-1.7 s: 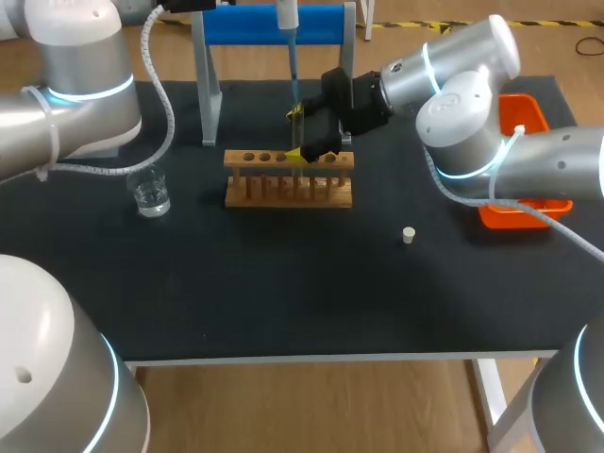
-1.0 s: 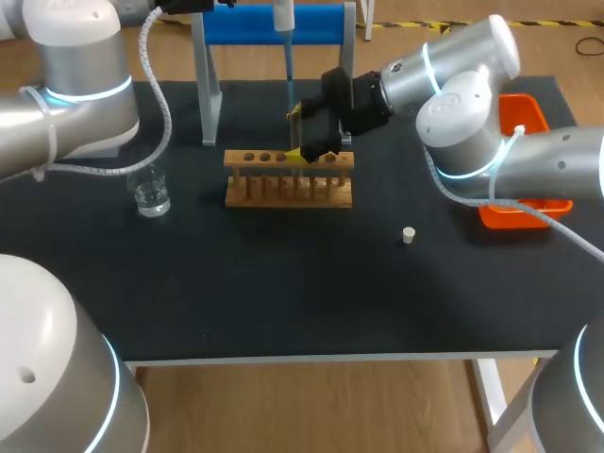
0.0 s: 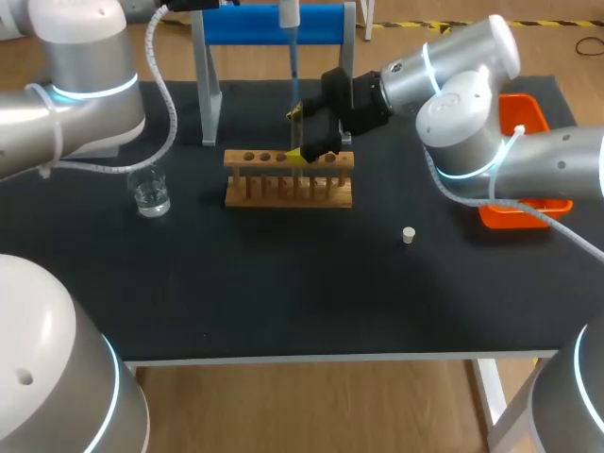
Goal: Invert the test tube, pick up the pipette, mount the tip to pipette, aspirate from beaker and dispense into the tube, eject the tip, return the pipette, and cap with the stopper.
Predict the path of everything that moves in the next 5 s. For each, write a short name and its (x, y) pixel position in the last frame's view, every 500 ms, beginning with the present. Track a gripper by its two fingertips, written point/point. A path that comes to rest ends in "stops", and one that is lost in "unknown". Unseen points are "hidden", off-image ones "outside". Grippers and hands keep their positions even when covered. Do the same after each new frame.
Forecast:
white pipette with blue tip: (290, 14) (290, 18) (291, 21) (289, 20) (289, 21) (290, 24) (292, 27) (293, 29) (293, 31) stops
robot's left gripper: outside outside outside outside outside outside outside outside outside/(303, 0) outside/(303, 4) outside/(305, 7)

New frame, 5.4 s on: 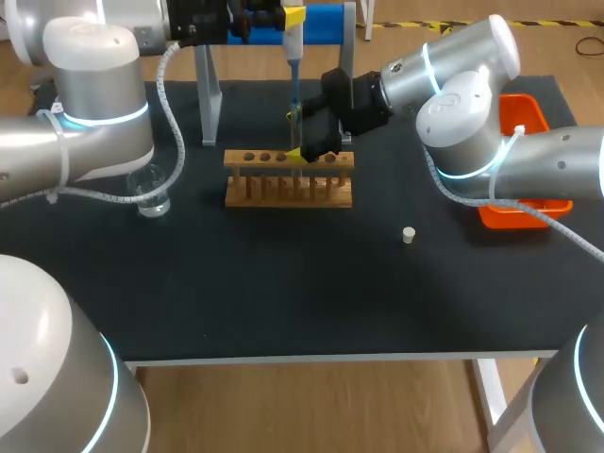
robot's right gripper: (284, 156)/(286, 122) (284, 156)/(286, 122) (284, 156)/(286, 122) (284, 156)/(286, 122) (284, 156)/(286, 122) (284, 156)/(286, 122) (289, 154)/(290, 120) (313, 151)/(316, 116) (332, 148)/(336, 114) (340, 141)/(343, 107) (350, 102)/(354, 68)

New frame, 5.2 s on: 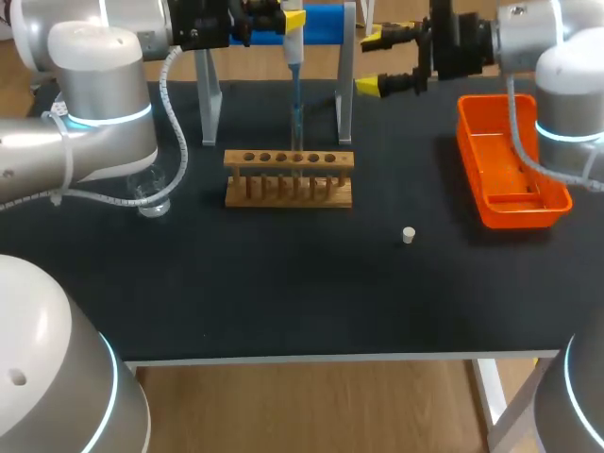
robot's right gripper: (353, 84)/(357, 49) (351, 29)/outside outside outside outside outside outside outside outside outside outside

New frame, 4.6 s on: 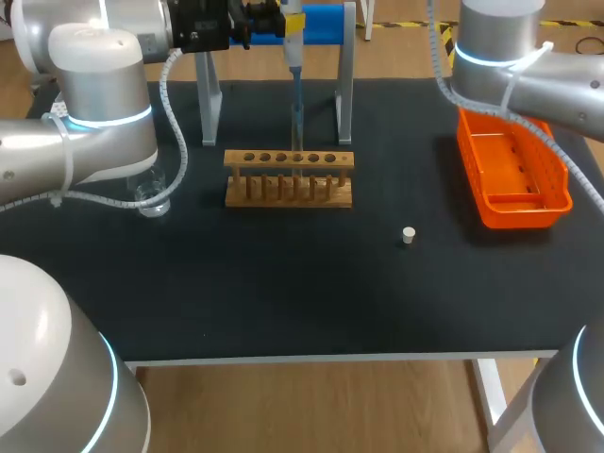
robot's right gripper: outside outside outside outside (355, 80)/(353, 45) (340, 118)/(336, 85) (318, 130)/(314, 98) (295, 139)/(291, 108) (284, 145)/(283, 114) (279, 153)/(281, 120) (277, 153)/(280, 120)

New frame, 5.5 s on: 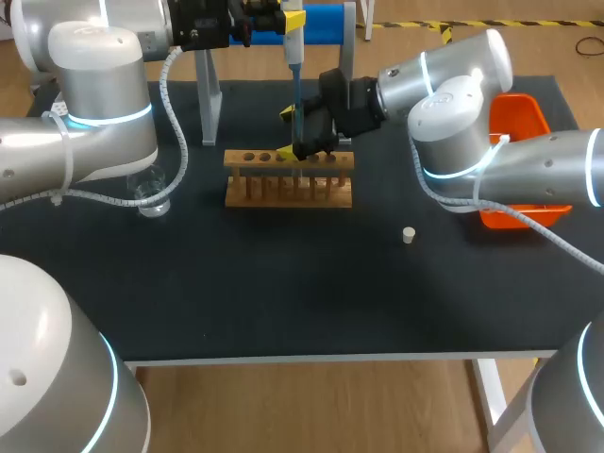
white pipette with blue tip: (294, 41) (294, 39) (294, 36) (295, 33) (297, 30) (301, 26) (302, 21) (301, 16) (280, 20) (234, 62) (245, 116)
robot's left gripper: (300, 7)/(305, 13) (301, 5)/(305, 12) (301, 1)/(305, 8) outside/(306, 4) outside outside outside outside outside (231, 31)/(237, 39) (245, 92)/(248, 101)

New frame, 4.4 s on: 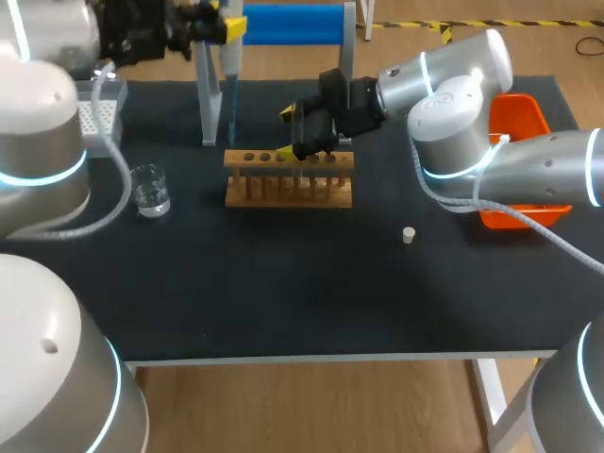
white pipette with blue tip: (231, 51) (243, 106) (264, 129) (292, 132) (303, 133) stops
robot's left gripper: (238, 13)/(245, 21) (237, 89)/(241, 97) (281, 99)/(284, 109) (309, 106)/(312, 117) (315, 105)/(318, 116) stops
robot's right gripper: (276, 153)/(278, 121) (276, 153)/(278, 121) (276, 153)/(278, 121) (276, 153)/(278, 121) (276, 153)/(278, 121) (296, 152)/(297, 117) (326, 161)/(325, 124) (344, 161)/(338, 123) (339, 168)/(333, 129) (326, 166)/(320, 127) (310, 158)/(304, 123)

